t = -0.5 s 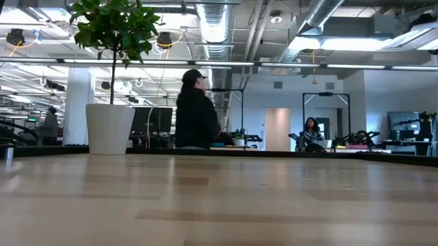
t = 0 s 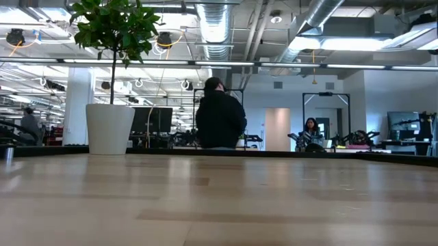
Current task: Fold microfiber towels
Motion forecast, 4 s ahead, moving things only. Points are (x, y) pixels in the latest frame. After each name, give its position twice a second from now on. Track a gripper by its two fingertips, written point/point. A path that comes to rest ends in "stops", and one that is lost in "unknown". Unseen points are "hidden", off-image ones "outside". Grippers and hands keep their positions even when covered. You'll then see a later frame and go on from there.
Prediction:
robot's left gripper: outside outside outside (114, 40)/(114, 40) (115, 59)/(115, 59) stops
robot's right gripper: outside outside outside outside (384, 24)/(384, 25) (384, 31)/(381, 33) stops

